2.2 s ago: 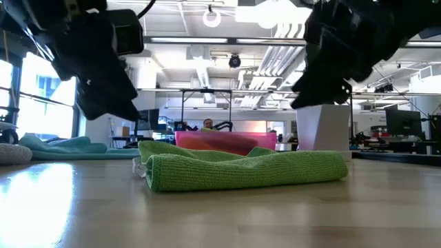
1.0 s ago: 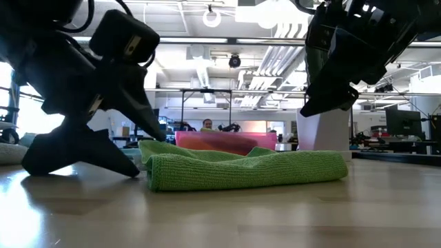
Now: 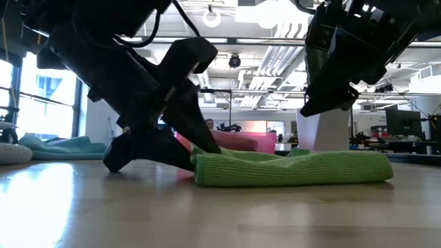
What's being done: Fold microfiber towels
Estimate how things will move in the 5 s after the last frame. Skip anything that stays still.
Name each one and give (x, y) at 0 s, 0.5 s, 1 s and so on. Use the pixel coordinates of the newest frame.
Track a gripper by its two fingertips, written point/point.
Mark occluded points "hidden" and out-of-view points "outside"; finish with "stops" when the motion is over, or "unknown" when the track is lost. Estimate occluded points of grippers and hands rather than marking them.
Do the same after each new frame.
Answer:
green microfiber towel: (291, 167) (274, 157) (266, 135) (259, 113) (249, 111) (237, 121) (225, 131) stops
robot's left gripper: (201, 176)/(217, 165) (208, 156)/(208, 156) (233, 104)/(233, 104) (248, 68)/(248, 68) (228, 102)/(228, 102) (201, 125)/(201, 125) (197, 126)/(198, 126) (191, 128)/(196, 130) (185, 129)/(190, 134) (194, 119)/(195, 128) (205, 98)/(205, 109)
robot's right gripper: (307, 95)/(302, 114) (307, 95)/(302, 114) (307, 95)/(302, 114) (307, 95)/(302, 114) (307, 95)/(302, 114) (307, 95)/(302, 114) (307, 95)/(302, 114) (307, 95)/(302, 114) (307, 95)/(302, 114) (302, 95)/(297, 111) (266, 91)/(273, 102)

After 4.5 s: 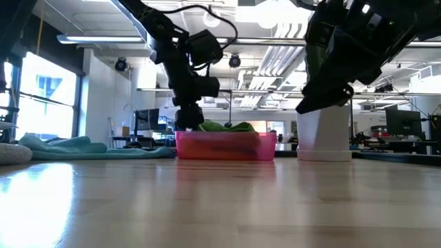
robot's left gripper: (194, 119)/(195, 128) (205, 98)/(205, 109) (183, 99)/(186, 101) (150, 72)/(145, 67) (140, 68)/(135, 66) (139, 68)/(134, 70) (132, 69)/(127, 74) (131, 69)/(127, 74) (131, 69)/(127, 74) (140, 63)/(135, 70) (105, 75)/(93, 83)
robot's right gripper: (302, 95)/(297, 111) (266, 91)/(273, 102) (236, 71)/(246, 82) (231, 80)/(240, 92) (222, 120)/(233, 125) (240, 118)/(251, 117) (226, 112)/(234, 114) (235, 121)/(243, 123) (252, 119)/(260, 118) (225, 102)/(232, 103) (236, 85)/(239, 85)

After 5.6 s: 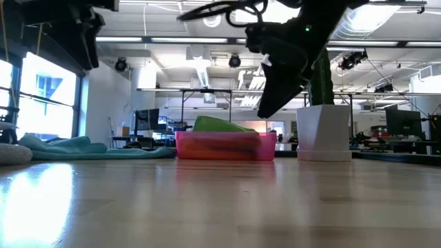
blue microfiber towel: (88, 149) (88, 150) (89, 150) (90, 151) (100, 153) (118, 156) stops
robot's left gripper: (95, 64)/(89, 67) (99, 104)/(104, 108) (83, 139)/(91, 144) (91, 157)/(99, 162) (97, 162)/(105, 161) (109, 128)/(110, 106) (137, 100)/(128, 77) (165, 102)/(161, 90) (194, 56)/(191, 45) (170, 102)/(169, 101) (99, 151)/(92, 155)
robot's right gripper: (260, 118)/(265, 118) (222, 85)/(231, 91) (209, 66)/(219, 75) (207, 63)/(216, 73) stops

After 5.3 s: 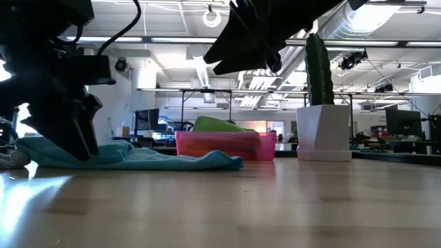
blue microfiber towel: (121, 156) (150, 159) (156, 161) (155, 162) (154, 162) (154, 162) (157, 162) (178, 145) (184, 93) (190, 44) (207, 44)
robot's left gripper: (94, 154)/(85, 157) (121, 166)/(112, 166) (146, 175)/(141, 177) (178, 132)/(178, 132) (167, 139)/(161, 139) (169, 152)/(159, 155) (167, 177)/(166, 177) (200, 133)/(200, 133) (204, 55)/(204, 55) outside outside
robot's right gripper: (205, 62)/(214, 72) (210, 52)/(217, 64) (232, 69)/(239, 80) (236, 68)/(242, 80) (240, 75)/(246, 85) (240, 75)/(246, 85) (240, 75)/(246, 85) (241, 75)/(246, 85) (258, 29)/(255, 42) outside/(261, 13) outside

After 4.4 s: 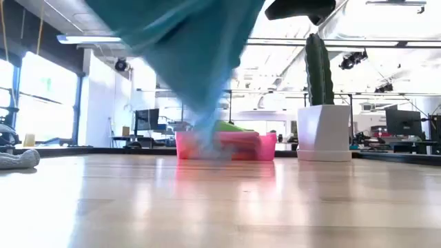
blue microfiber towel: (186, 45) (207, 43) (207, 47) (214, 61) (212, 59) (212, 58) (212, 58) (214, 56) (219, 54) (218, 57) (216, 60)
robot's right gripper: outside/(265, 17) outside outside outside outside outside outside outside outside outside outside

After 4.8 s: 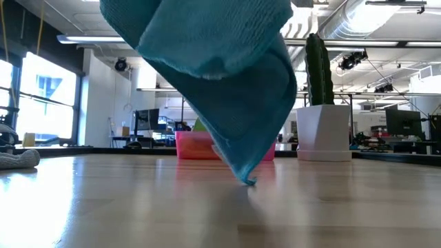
blue microfiber towel: (214, 61) (219, 59) (221, 60) (236, 77) (272, 114) (280, 115) (288, 117) (301, 113) (315, 109) (263, 102) (241, 96)
robot's left gripper: outside outside outside outside outside (280, 16)/outside (280, 10)/(282, 1) (281, 5)/(281, 4) outside outside outside
robot's right gripper: outside outside outside outside (259, 13)/(259, 13) (279, 10)/(279, 10) (285, 11)/(285, 11) (298, 6)/(282, 28) (310, 41)/(298, 58) (316, 70)/(305, 78) (324, 89)/(319, 92)

